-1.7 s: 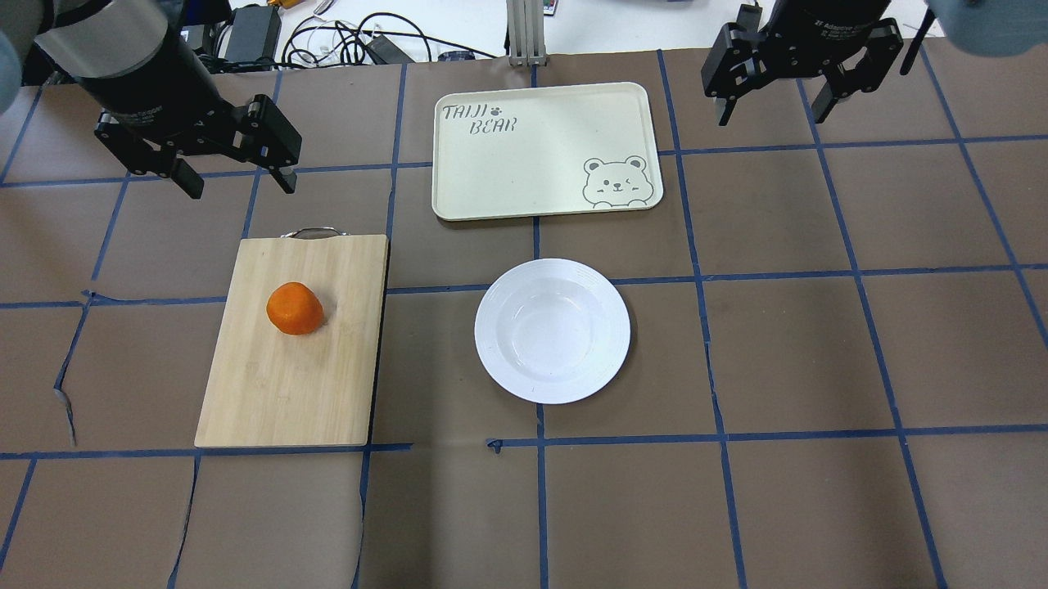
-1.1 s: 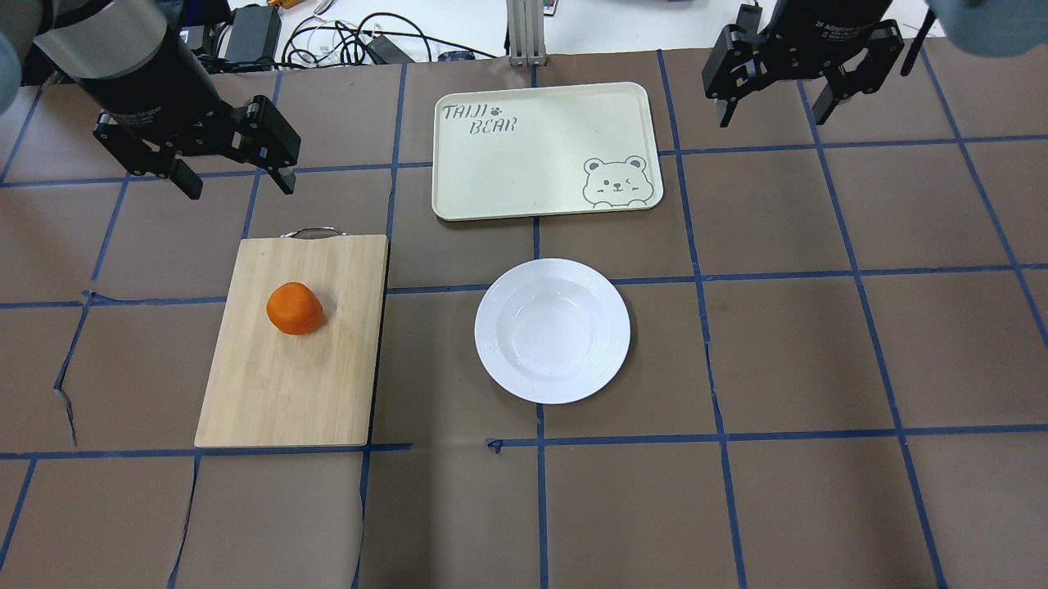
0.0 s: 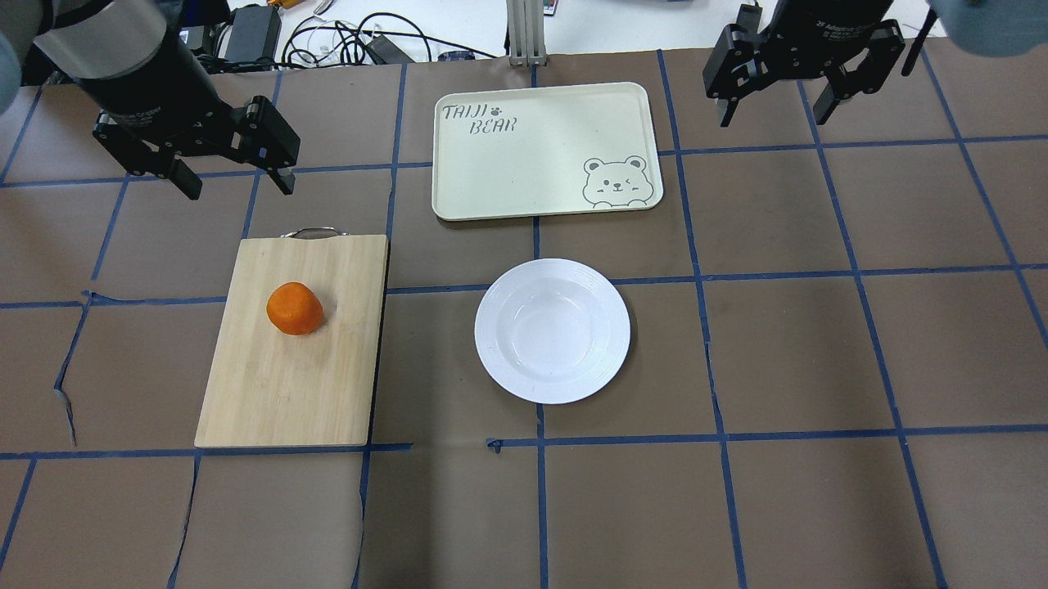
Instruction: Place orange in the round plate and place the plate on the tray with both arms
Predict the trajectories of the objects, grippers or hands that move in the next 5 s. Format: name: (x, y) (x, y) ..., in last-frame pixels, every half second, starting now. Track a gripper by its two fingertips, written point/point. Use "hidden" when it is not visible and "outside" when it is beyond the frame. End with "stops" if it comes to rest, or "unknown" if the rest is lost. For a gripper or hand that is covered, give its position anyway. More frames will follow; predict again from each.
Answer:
orange: (295, 308) (295, 308) (295, 308) (295, 308) (293, 308) (308, 310) (405, 323) (501, 336) (537, 339) stops
robot's left gripper: (201, 193)/(286, 187) (196, 194)/(281, 187) (210, 238)/(283, 230) (237, 289)/(300, 285) (264, 305)/(320, 301) (272, 298)/(317, 297) (352, 274)/(399, 267) (496, 327)/(543, 314) (512, 334)/(560, 322) (484, 295)/(544, 280) (394, 220)/(468, 197)
robot's right gripper: (725, 120)/(813, 119) (725, 120)/(813, 119) (725, 120)/(813, 119) (725, 121)/(812, 119) (724, 122)/(811, 120) (724, 122)/(812, 121) (724, 122)/(812, 121) (724, 122)/(811, 121) (721, 112)/(808, 111) (724, 92)/(811, 93) (699, 125)/(778, 129)

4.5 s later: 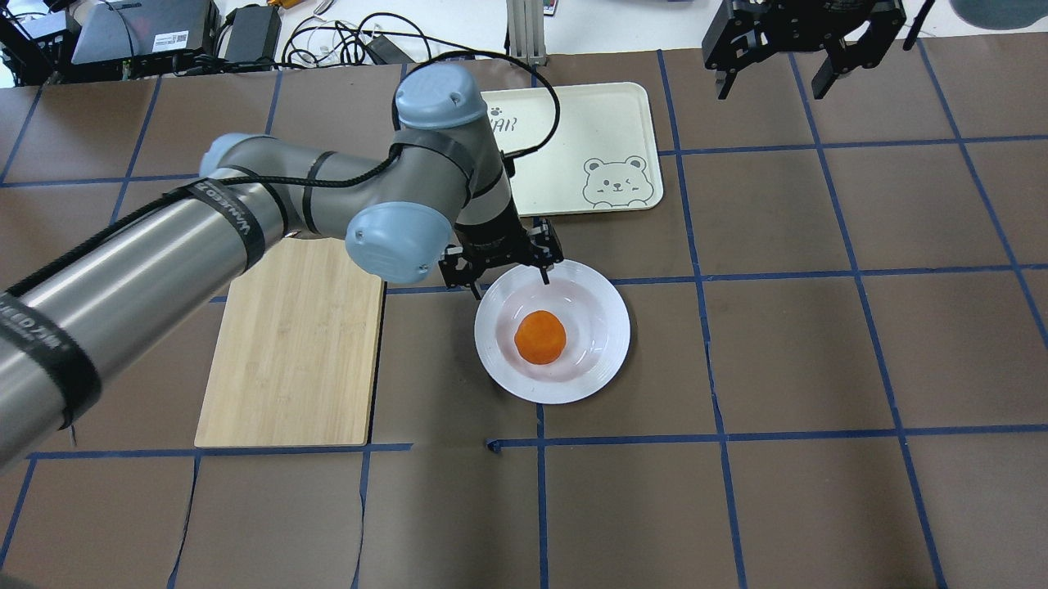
orange: (540, 337) (540, 337) (540, 337) (540, 337) (540, 337) (540, 337) (540, 337) (526, 336) (522, 295) (532, 216) (542, 135)
round white plate: (552, 330) (552, 330) (552, 330) (552, 330) (552, 330) (552, 330) (552, 330) (541, 329) (536, 303) (546, 235) (558, 150)
robot's left gripper: (480, 291)/(541, 276) (389, 216)/(464, 193) (315, 219)/(399, 204) (255, 202)/(340, 188) (234, 200)/(320, 186) stops
robot's right gripper: (723, 93)/(811, 93) (696, 128)/(775, 133) (649, 176)/(714, 187) (600, 246)/(654, 263) (587, 264)/(638, 283) (586, 300)/(635, 317) (574, 319)/(621, 335) (576, 332)/(605, 342) (578, 314)/(582, 317) (590, 256)/(593, 259) (599, 159)/(602, 162)

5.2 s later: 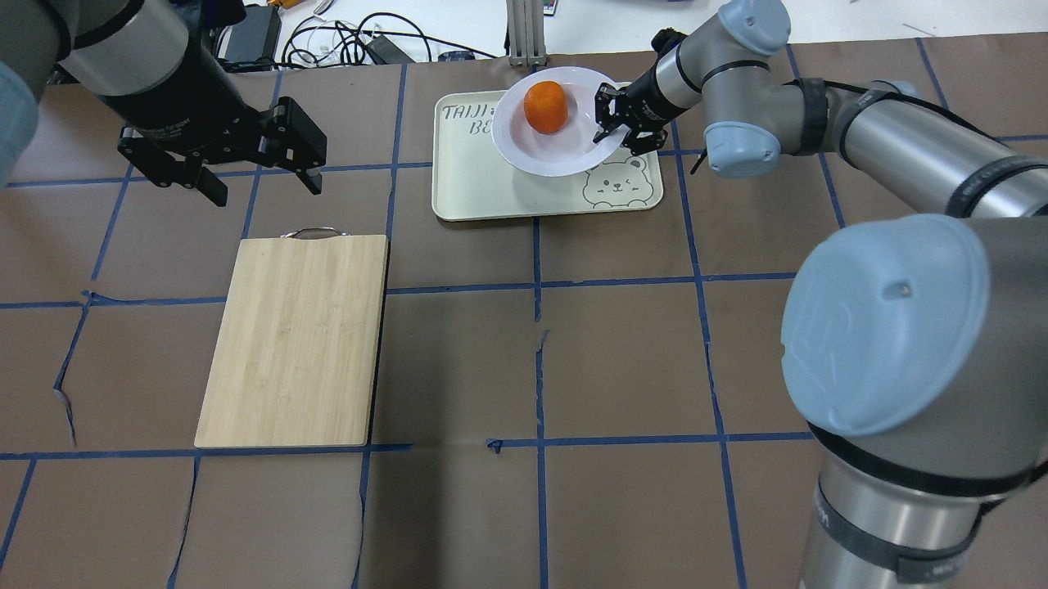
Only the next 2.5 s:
robot's right gripper: (598, 138)/(601, 140) (598, 142)/(601, 145) (599, 127)/(625, 149) (640, 116)/(693, 139) (683, 128)/(759, 141) (683, 147)/(769, 150)

